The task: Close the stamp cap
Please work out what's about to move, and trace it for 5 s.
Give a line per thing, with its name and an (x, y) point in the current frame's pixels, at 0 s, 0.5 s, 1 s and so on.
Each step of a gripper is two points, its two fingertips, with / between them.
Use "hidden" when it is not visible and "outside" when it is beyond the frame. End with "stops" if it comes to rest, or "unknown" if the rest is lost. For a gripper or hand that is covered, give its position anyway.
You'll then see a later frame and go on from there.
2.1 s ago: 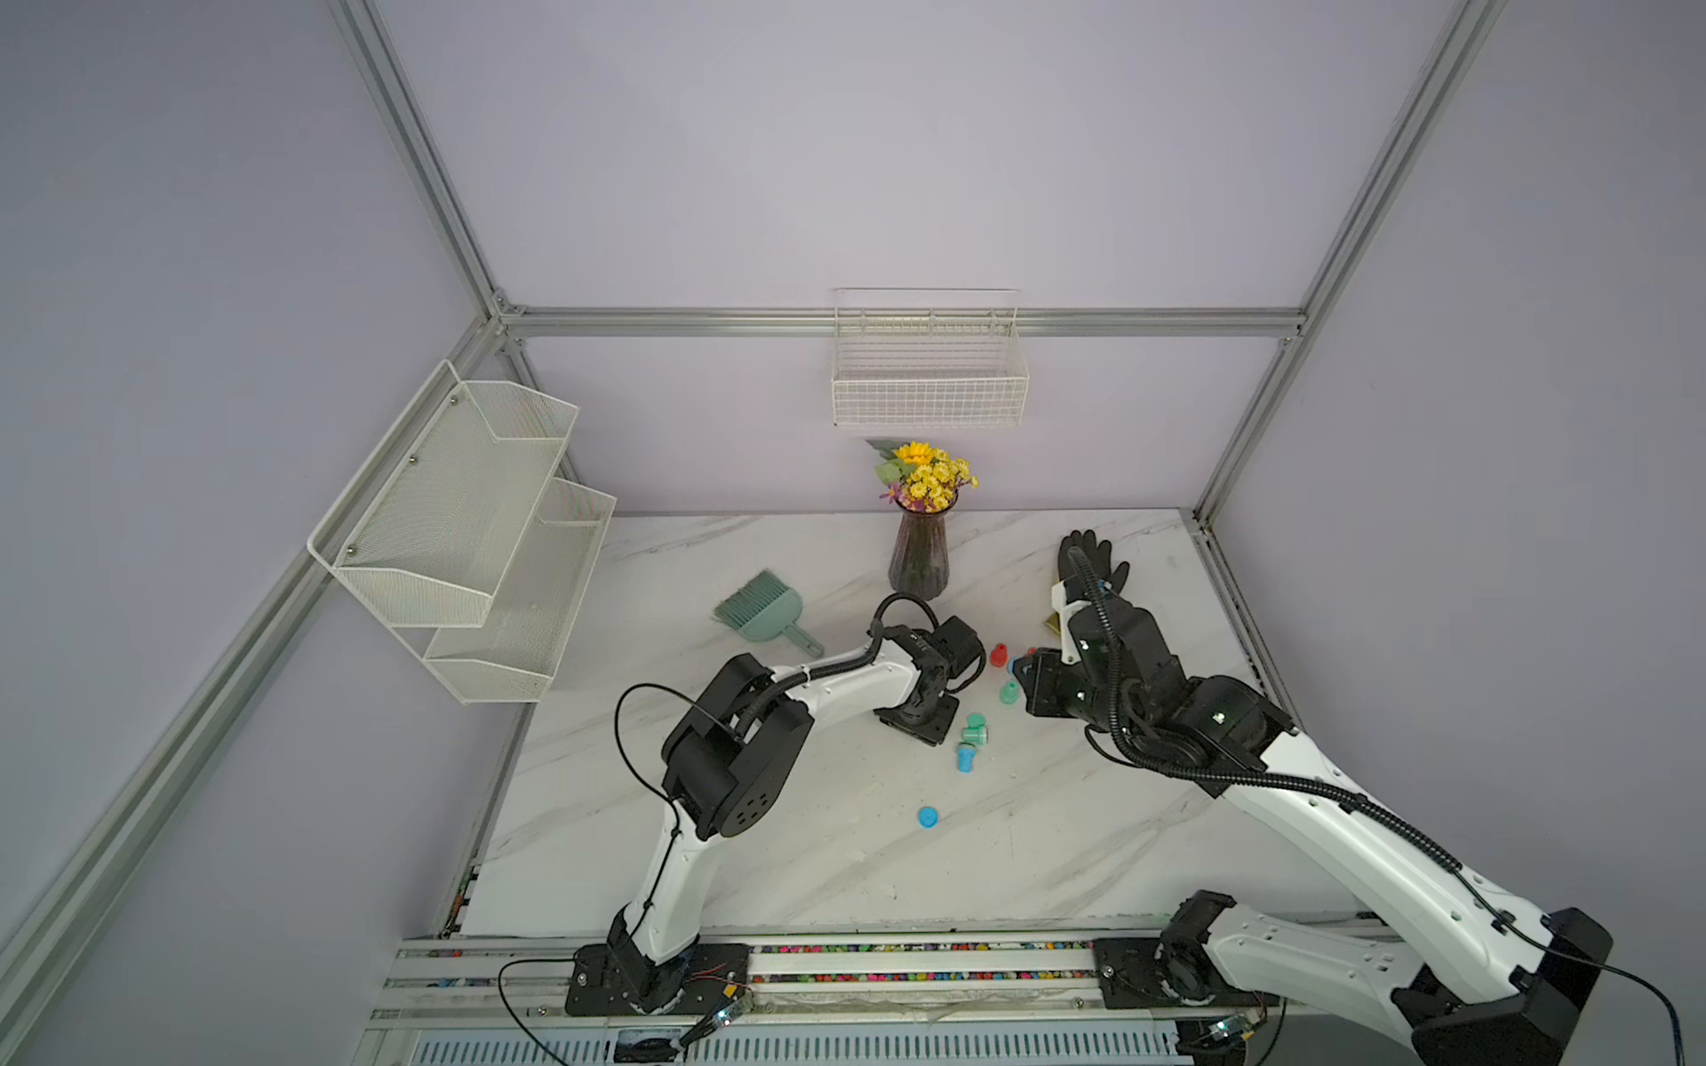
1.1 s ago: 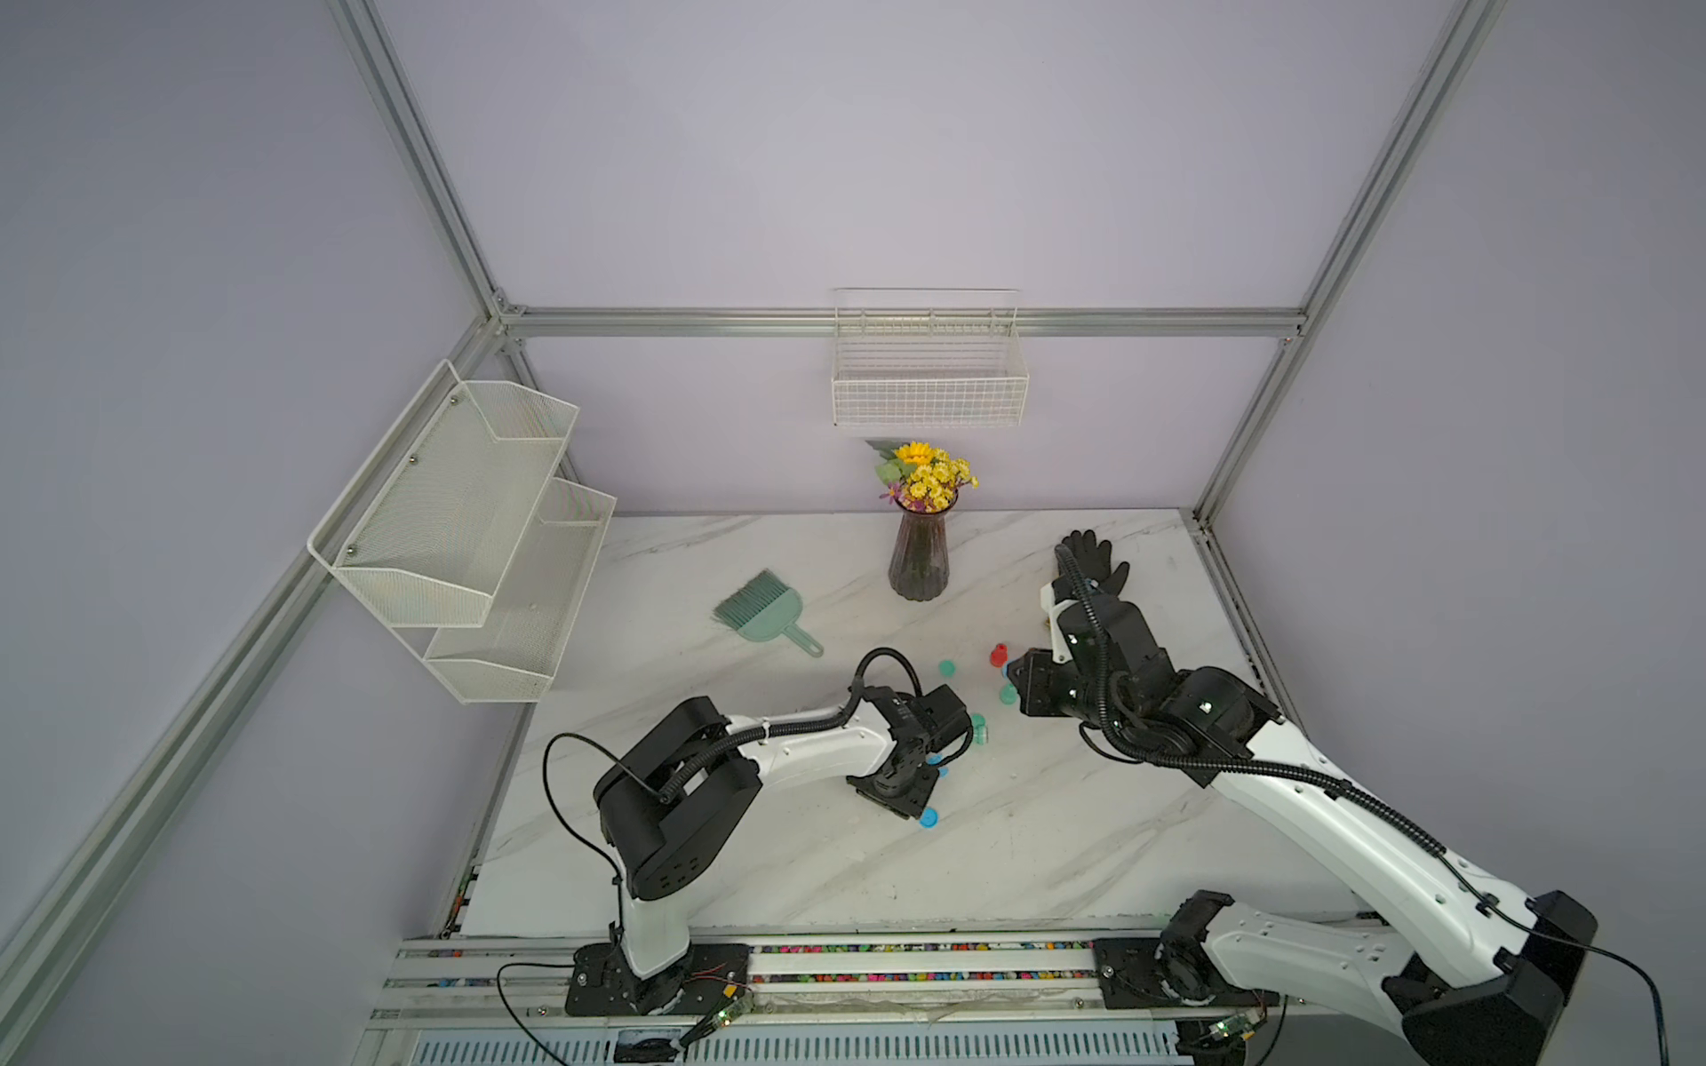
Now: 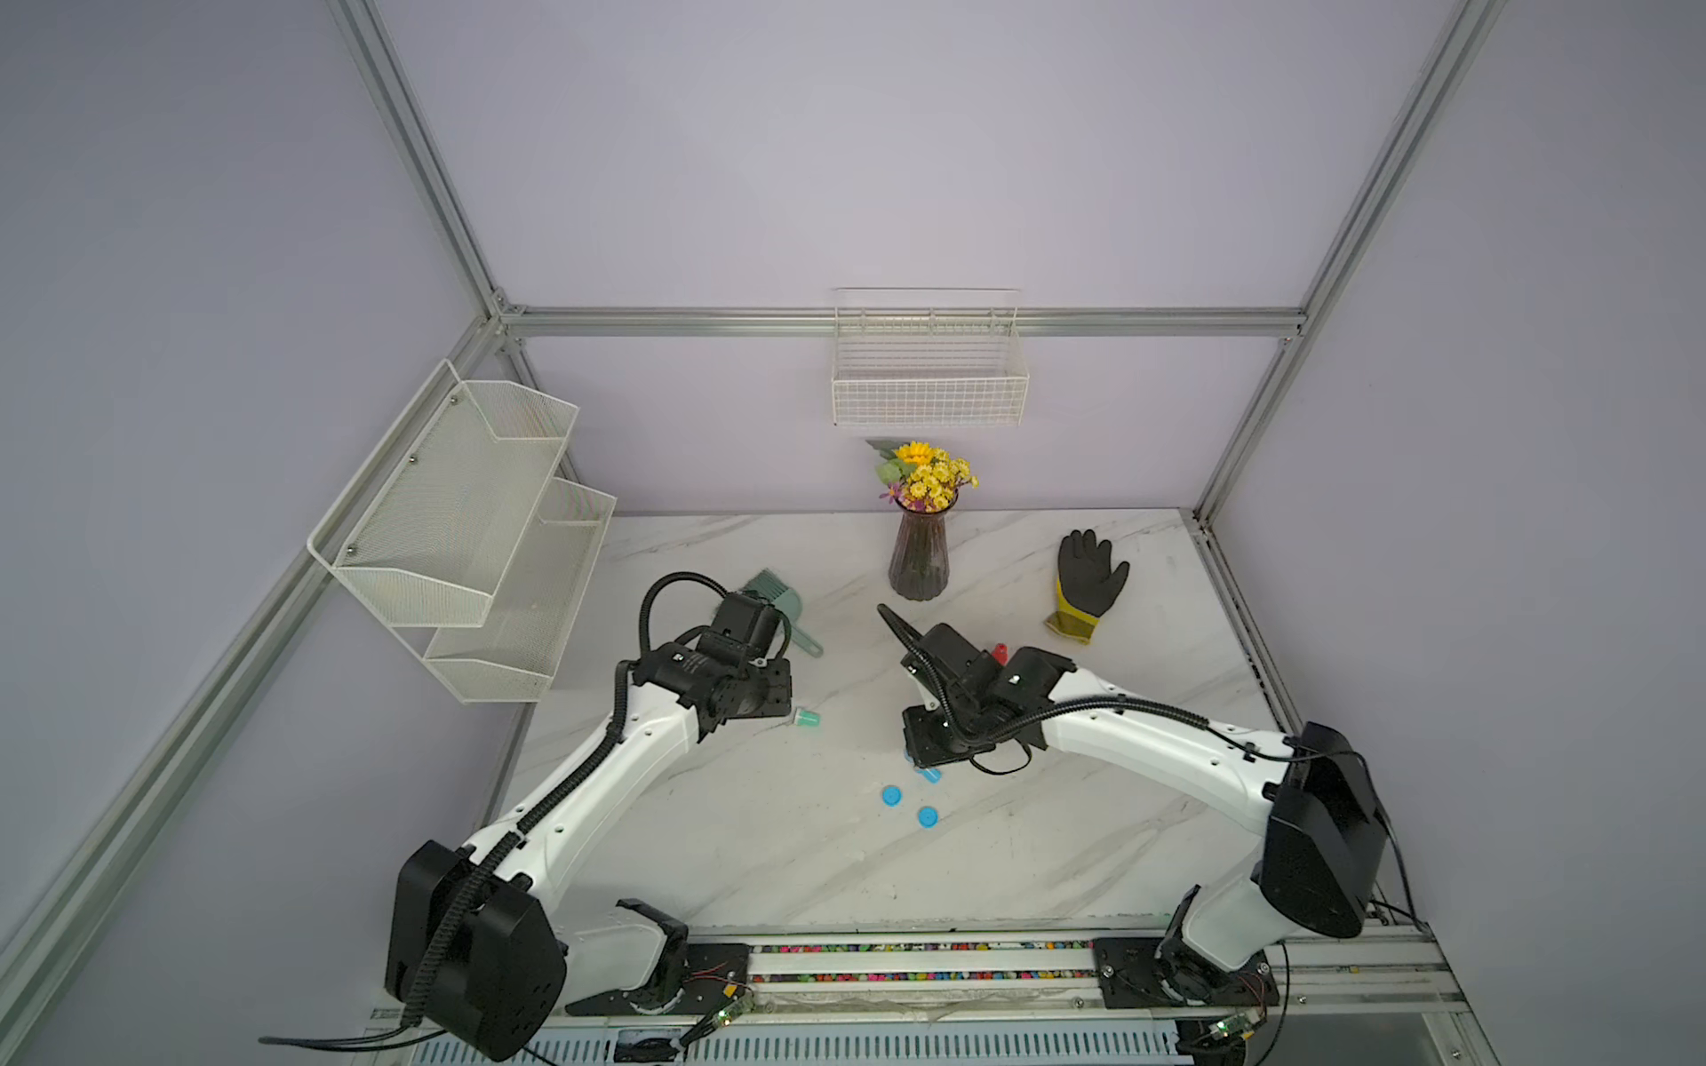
small blue stamp: (930, 773) (952, 768) (972, 775) (993, 782) (1006, 794) (1008, 805) (1004, 792) (993, 775) (972, 771) hidden hidden
robot's left gripper: (748, 691)/(782, 689) (680, 664)/(717, 656) stops
robot's right gripper: (912, 749)/(923, 746) (879, 785)/(891, 780) (887, 791)/(898, 786) stops

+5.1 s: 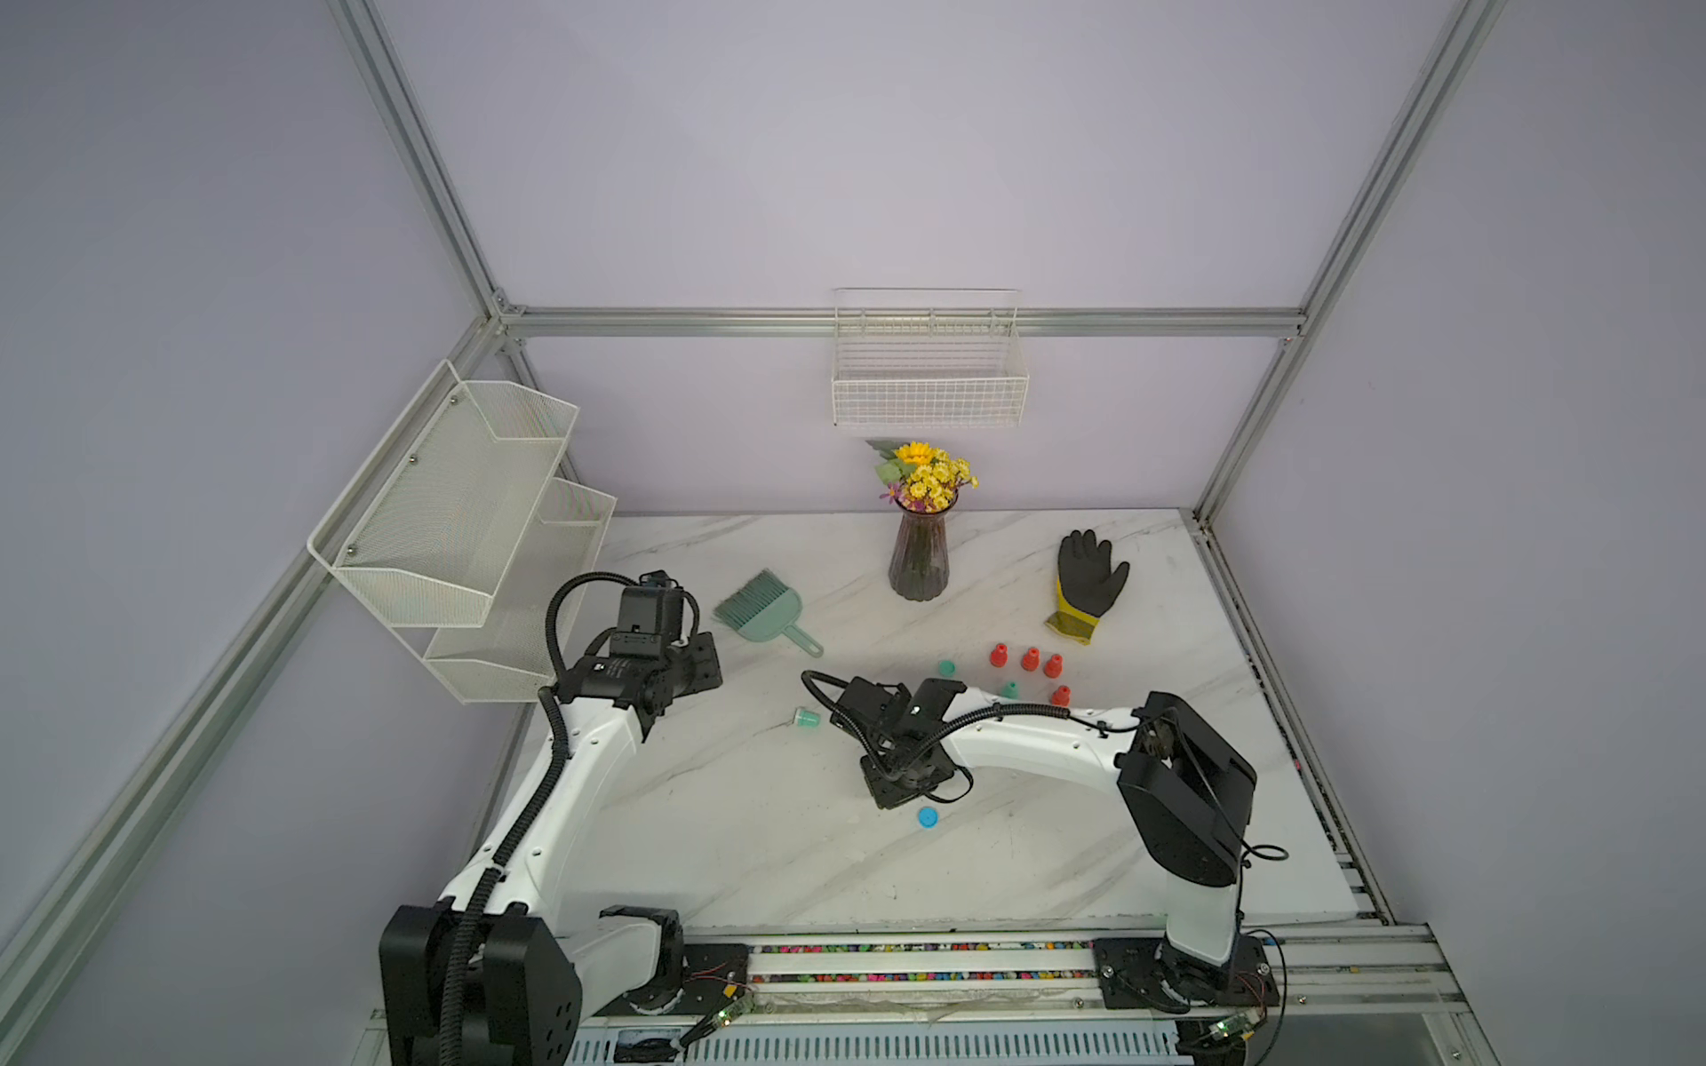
robot's right gripper: (893, 788)/(904, 783) (893, 786)/(904, 781) (897, 792)/(908, 787) (896, 790)/(907, 786) (891, 786)/(902, 781) (893, 790)/(904, 785) (893, 793)/(904, 788) (896, 803)/(907, 798) (867, 807)/(878, 803) (868, 794)/(879, 789) (941, 700)/(953, 698)

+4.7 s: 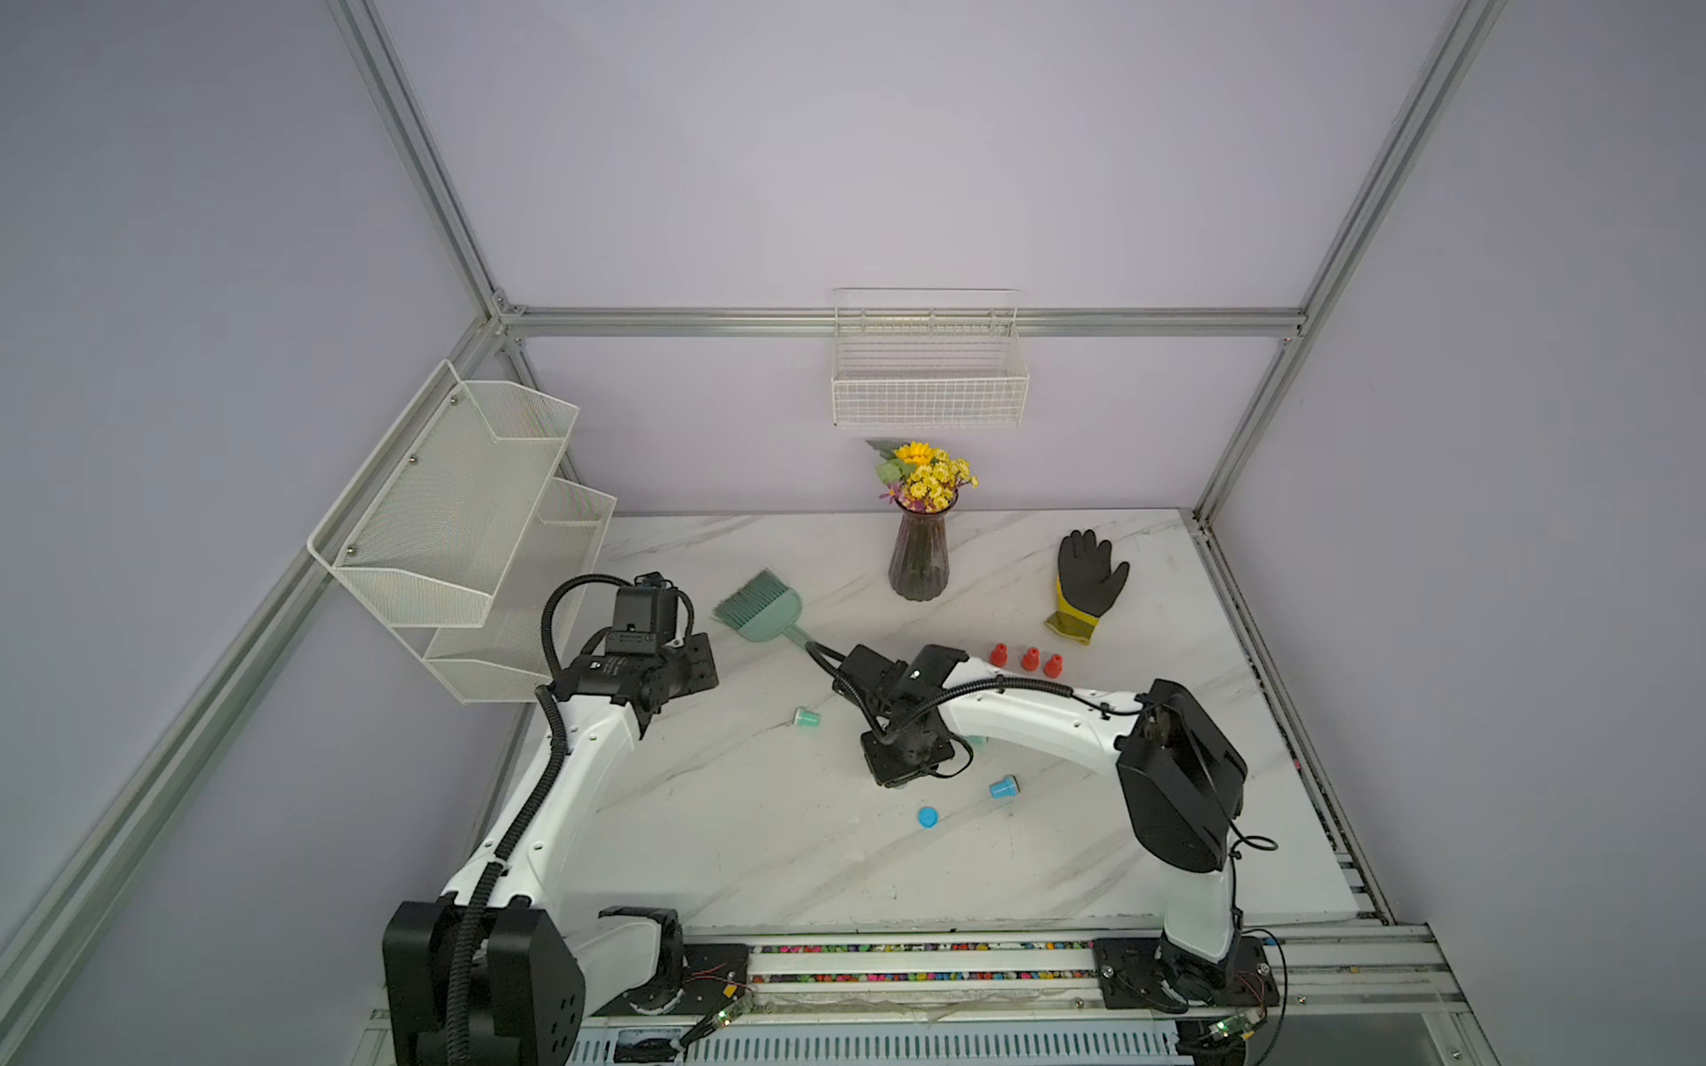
robot's left gripper: (669, 668)/(706, 659) (669, 668)/(706, 659) (669, 668)/(706, 659) (669, 668)/(706, 659) (669, 668)/(707, 659) (669, 668)/(706, 659) (670, 668)/(708, 659) (674, 668)/(712, 659) (675, 668)/(713, 659) (674, 667)/(712, 658) (734, 658)/(771, 652)
robot's right gripper: (894, 773)/(906, 769) (999, 683)/(1011, 682) (1033, 724)/(1044, 724) (1035, 691)/(1051, 691) (1033, 726)/(1048, 725) (1021, 728)/(1055, 728) (990, 735)/(1029, 731) (992, 775)/(1029, 790) (988, 782)/(1013, 801) (995, 783)/(1006, 791) (968, 746)/(981, 746)

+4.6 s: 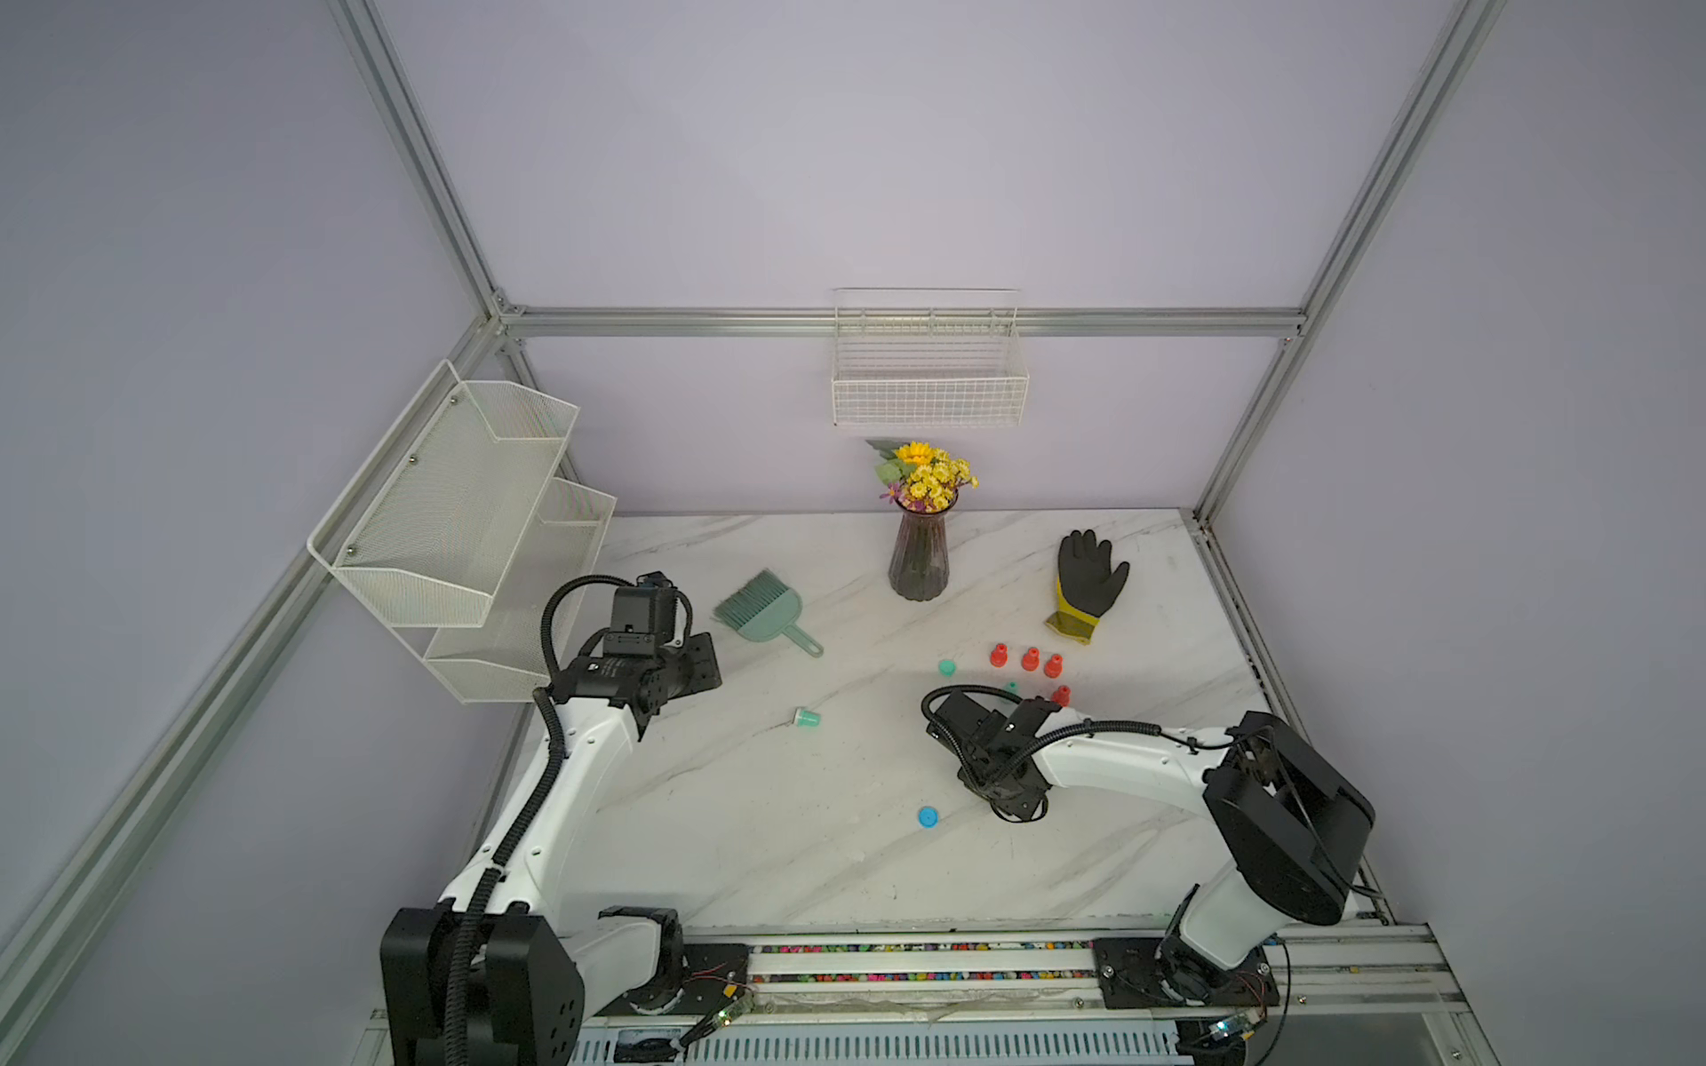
small blue stamp: hidden hidden hidden (928, 741) hidden hidden (961, 680) (968, 677) (968, 676) stops
robot's left gripper: (674, 667)/(712, 658) (772, 647)/(808, 644) (878, 694)/(914, 692) (904, 726)/(933, 725) (914, 733)/(930, 733) (922, 715)/(936, 716) (954, 674)/(960, 679) (956, 673)/(960, 678) (956, 674)/(960, 679) (956, 674)/(960, 679) (919, 643)/(943, 657)
robot's right gripper: (995, 782)/(1007, 790) (954, 736)/(966, 734) (923, 750)/(929, 738) (917, 748)/(922, 734) (919, 740)/(923, 726) (930, 728)/(947, 689) (963, 697)/(982, 640) (943, 686)/(949, 658) (955, 692)/(962, 656) (953, 684)/(957, 662) (953, 675)/(958, 654)

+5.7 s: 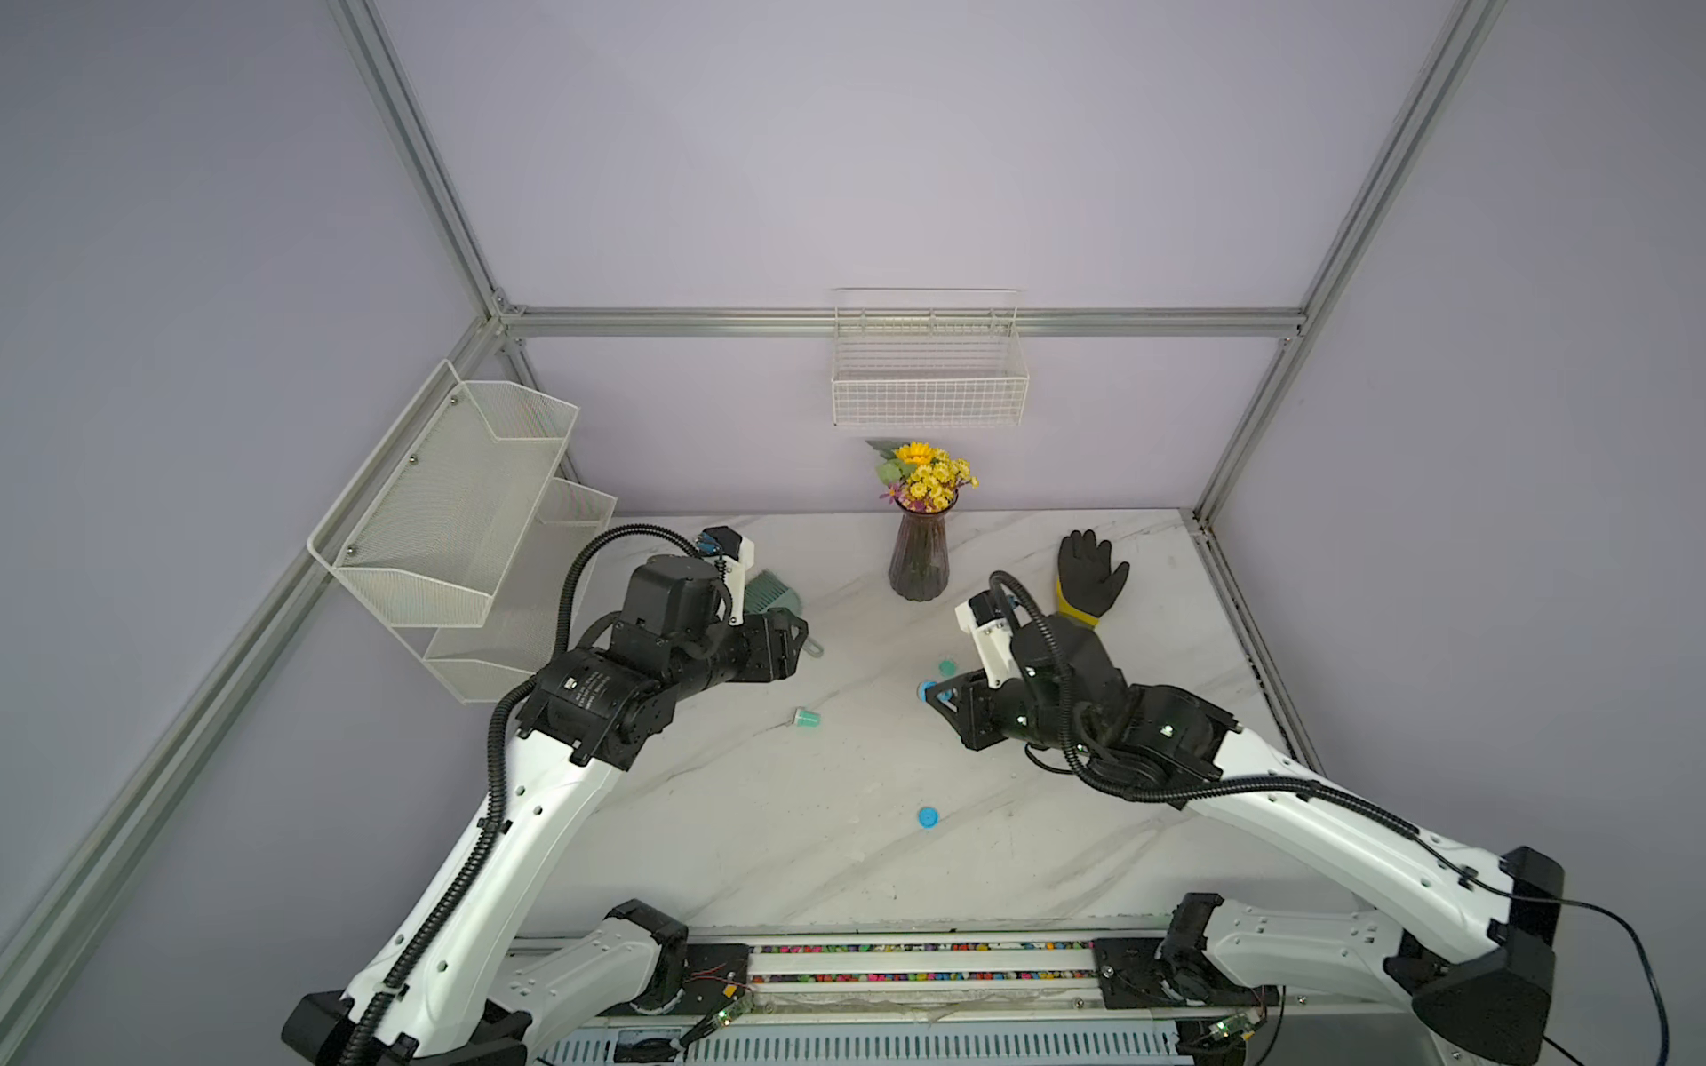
robot's left gripper: (757, 629)/(806, 629) (722, 624)/(773, 632) (709, 619)/(761, 626) stops
robot's right gripper: (927, 696)/(938, 693) (936, 790)/(949, 787) (927, 817)/(940, 814) stops

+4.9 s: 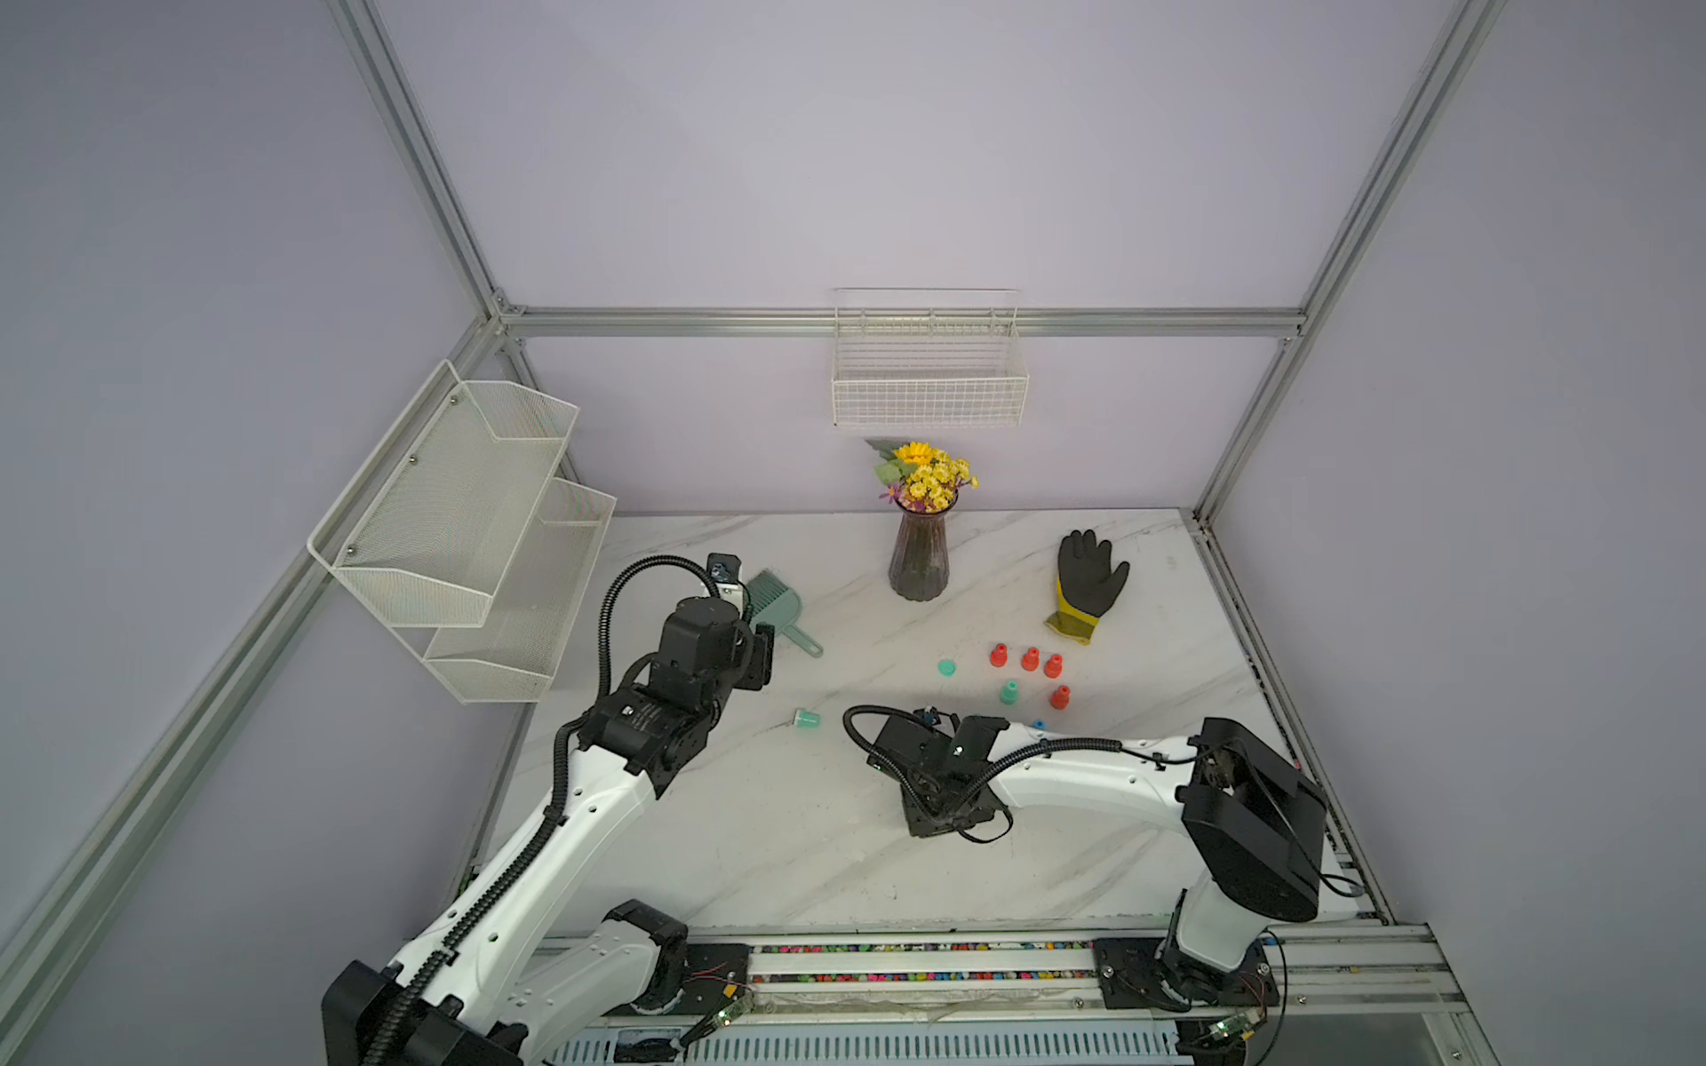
round blue stamp cap: hidden hidden hidden hidden hidden (1026, 786) (1058, 761) (1072, 737) stops
robot's right gripper: (932, 813)/(945, 811) (932, 819)/(944, 817) (932, 826)/(944, 822) (930, 830)/(940, 823) (923, 822)/(933, 815) (982, 783)/(994, 780) (1076, 757)/(1088, 759) (1064, 728)/(1077, 730) (1059, 693)/(1085, 695) (956, 724)/(974, 713) (958, 735)/(972, 723)

